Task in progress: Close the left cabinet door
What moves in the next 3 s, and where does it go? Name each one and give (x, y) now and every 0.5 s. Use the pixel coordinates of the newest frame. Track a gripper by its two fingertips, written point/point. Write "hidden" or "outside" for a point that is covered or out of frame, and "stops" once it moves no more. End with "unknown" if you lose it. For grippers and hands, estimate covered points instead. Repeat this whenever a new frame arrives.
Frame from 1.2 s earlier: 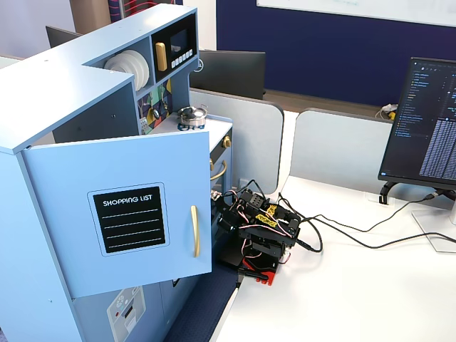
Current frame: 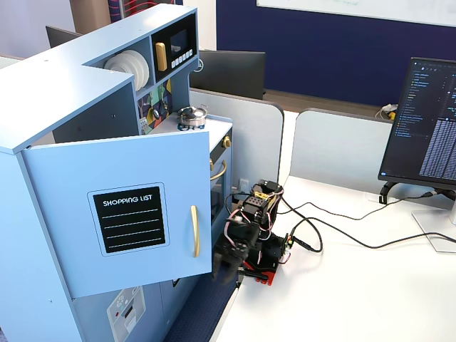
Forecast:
blue cabinet door with shopping list: (128, 212) (128, 212) (115, 203) (102, 194) (95, 187) stops
black robot gripper: (214, 280)/(224, 284) (226, 297)/(237, 302) (184, 270)/(192, 276) (143, 242)/(148, 250) (139, 234)/(143, 243) (193, 240)/(196, 243) (210, 243)/(213, 245)

